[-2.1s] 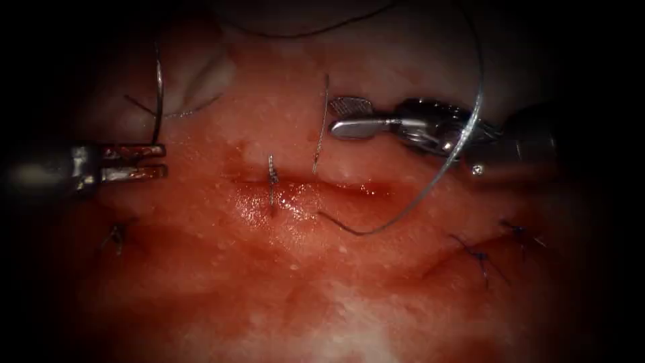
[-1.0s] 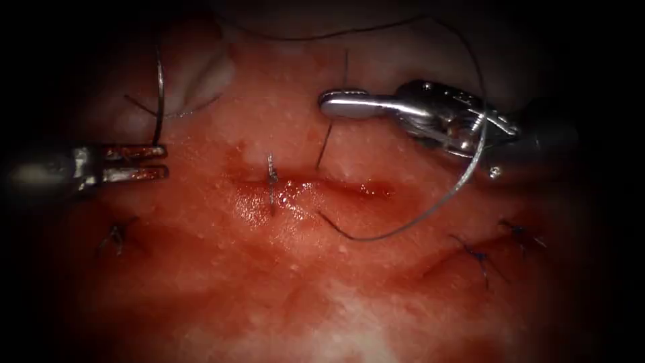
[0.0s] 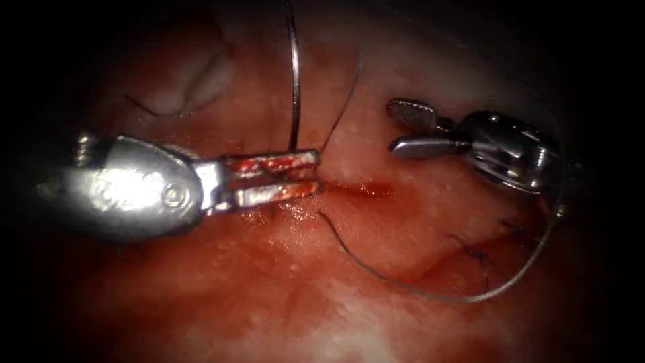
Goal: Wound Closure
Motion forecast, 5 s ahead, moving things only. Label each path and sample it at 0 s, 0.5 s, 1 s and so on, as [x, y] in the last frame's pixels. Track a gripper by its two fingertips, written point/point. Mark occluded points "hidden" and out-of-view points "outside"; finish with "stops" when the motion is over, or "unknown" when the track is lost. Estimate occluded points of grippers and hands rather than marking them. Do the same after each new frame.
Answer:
curved suture needle: [294, 83] [341, 113] [388, 143] [377, 151] stops
long gray suture thread: [435, 146] [439, 144] [443, 141] [438, 139] [438, 139] [438, 139] [400, 117] [377, 106] [374, 107] [365, 117] [340, 143]
left gripper: [319, 157]/[321, 187] [357, 126]/[364, 183] [396, 94]/[408, 178] [342, 91]/[365, 220] [391, 152]/[415, 278] [488, 201]/[495, 230] [414, 160]/[418, 172] [355, 129]/[360, 143] [353, 127]/[360, 146] [358, 107]/[377, 152] [393, 80]/[419, 145]
right gripper: [388, 106]/[390, 147] [446, 105]/[446, 144] [504, 105]/[503, 141] [482, 117]/[479, 153] [480, 118]/[478, 153] [472, 120]/[470, 157] [420, 150]/[418, 196] [320, 169]/[311, 221] [273, 176]/[257, 216] [261, 199]/[259, 212] [236, 241]/[234, 249]

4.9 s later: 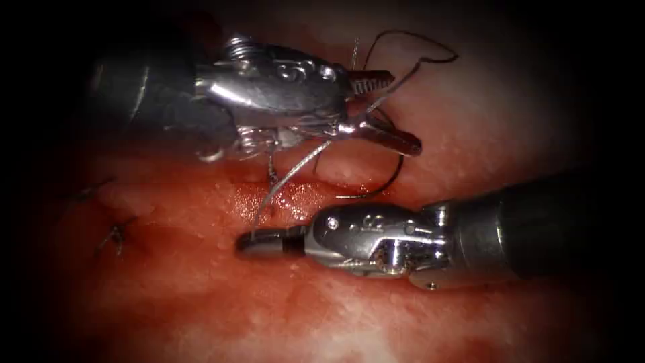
curved suture needle: [377, 151] [377, 151] [391, 163] [403, 170] [405, 170] [406, 170] [406, 170] [406, 170] [407, 174] [408, 179] [405, 185]
long gray suture thread: [343, 141] [332, 148] [349, 136] [360, 126] [364, 128] [376, 131] [377, 124] [375, 116] [386, 117] [404, 125] [407, 136]
left gripper: [392, 78]/[419, 149] [397, 88]/[417, 131] [410, 66]/[419, 85] [386, 48]/[390, 61] [390, 49]/[395, 64] [432, 50]/[437, 66] [414, 42]/[418, 57] [381, 31]/[384, 45] [361, 43]/[363, 56] [349, 69]/[351, 82] [329, 91]/[331, 104]
right gripper: [239, 239]/[237, 247] [224, 248]/[223, 256] [219, 252]/[218, 260] [242, 241]/[240, 281] [249, 217]/[247, 261] [234, 192]/[233, 206] [214, 193]/[213, 202] [192, 201]/[191, 210] [198, 186]/[198, 215] [222, 155]/[224, 217] [253, 137]/[253, 203]

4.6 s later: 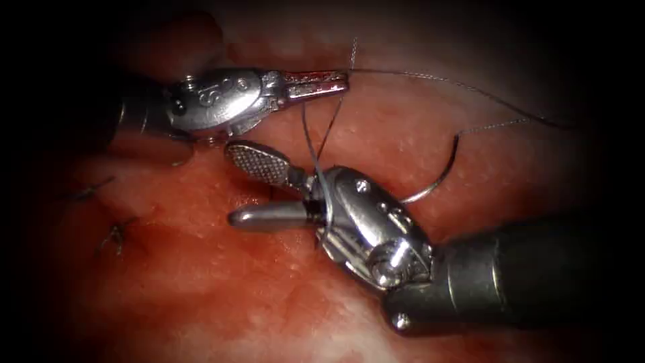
curved suture needle: [408, 180] [404, 187] [400, 193] [397, 196] [397, 189] [395, 179] [395, 177] [397, 182] stops
long gray suture thread: [408, 126] [406, 139] [405, 151] [404, 162] [409, 165] [414, 164] [409, 150] [397, 138] [393, 141] [393, 155] [400, 163]
left gripper: [347, 75]/[349, 88] [325, 95]/[326, 108] [303, 115]/[304, 129] [285, 138]/[286, 152] [281, 173]/[282, 188] [303, 194]/[304, 209] [329, 165]/[329, 180] [334, 103]/[332, 120] [333, 95]/[330, 111] [325, 119]/[322, 134] [308, 143]/[306, 157]
right gripper: [227, 149]/[229, 218] [260, 134]/[259, 199] [292, 119]/[290, 180] [319, 106]/[314, 163] [319, 100]/[310, 154] [298, 99]/[278, 146] [265, 124]/[240, 170] [238, 153]/[219, 200] [220, 166]/[208, 211] [232, 166]/[224, 207] [263, 158]/[255, 193]

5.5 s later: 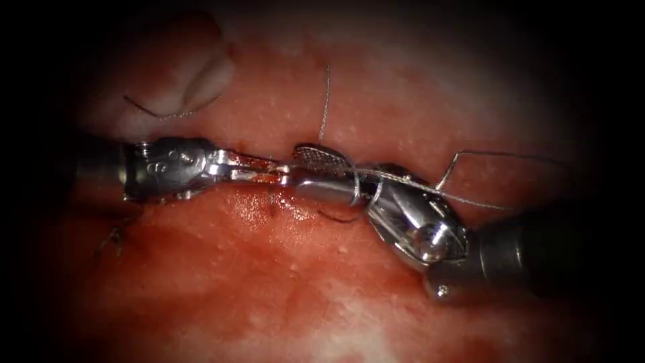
curved suture needle: [395, 185] [393, 171] [392, 176] [391, 176] [389, 178] [389, 178] [389, 178] [391, 176] [385, 170] [384, 167] [383, 165]
long gray suture thread: [408, 171] [417, 176] [413, 182] [399, 164] [392, 160] [392, 161] [393, 161] [400, 167] [407, 176] [405, 170] [401, 161]
left gripper: [291, 166]/[289, 180] [288, 194]/[286, 208] [276, 192]/[274, 206] [275, 121]/[273, 136] [271, 102]/[270, 117] [271, 103]/[270, 118] [271, 105]/[270, 120] [282, 126]/[279, 141] [273, 174]/[270, 189] [295, 164]/[292, 179] [325, 138]/[321, 153]
right gripper: [294, 150]/[285, 178] [313, 138]/[306, 172] [304, 145]/[297, 182] [289, 157]/[282, 194] [273, 164]/[268, 202] [270, 165]/[265, 203] [270, 164]/[264, 203] [280, 154]/[273, 196] [292, 136]/[284, 178] [284, 138]/[274, 178] [271, 146]/[259, 185]

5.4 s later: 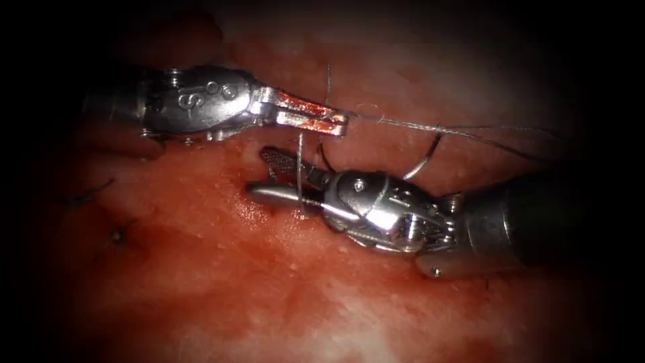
curved suture needle: [383, 163] [383, 165] [382, 167] [382, 168] [379, 166] [376, 165] [374, 160] [373, 155] [374, 151] [376, 145] [375, 139]
long gray suture thread: [398, 153] [400, 153] [403, 153] [405, 153] [406, 155] [412, 167] [411, 169] [411, 165] [412, 160] [411, 151] [408, 142]
left gripper: [349, 117]/[345, 132] [346, 118]/[343, 132] [343, 118]/[341, 132] [340, 119]/[339, 132] [327, 133]/[326, 147] [305, 157]/[303, 170] [301, 176]/[299, 189] [304, 187]/[302, 201] [309, 188]/[307, 203] [312, 187]/[310, 202] [314, 186]/[312, 201]
right gripper: [261, 152]/[247, 190] [264, 150]/[252, 187] [267, 148]/[256, 185] [270, 145]/[261, 183] [302, 135]/[292, 169] [317, 134]/[306, 166] [321, 125]/[311, 157] [325, 115]/[308, 145] [330, 106]/[298, 135] [329, 99]/[293, 124] [325, 98]/[288, 121]

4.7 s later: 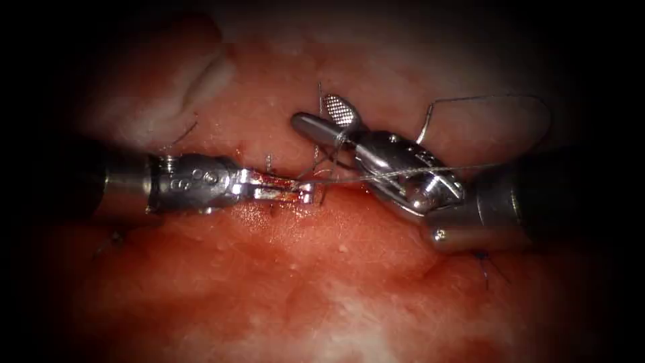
curved suture needle: [376, 142] [375, 136] [377, 143] [381, 136] [385, 126] [388, 116] [388, 104] [387, 98] [387, 94] [398, 89] [402, 87]
long gray suture thread: [410, 146] [407, 139] [407, 147] [384, 127] [356, 100] [332, 80] [328, 86] [333, 90] [341, 93] [345, 97] [346, 98]
right gripper: [326, 96]/[292, 119] [324, 99]/[285, 122] [325, 96]/[312, 108] [325, 124]/[317, 133] [323, 159]/[316, 169] [322, 191]/[315, 202] [320, 213]/[313, 223] [309, 225]/[302, 236] [301, 237]/[294, 248] [298, 242]/[290, 252] [297, 247]/[289, 257]

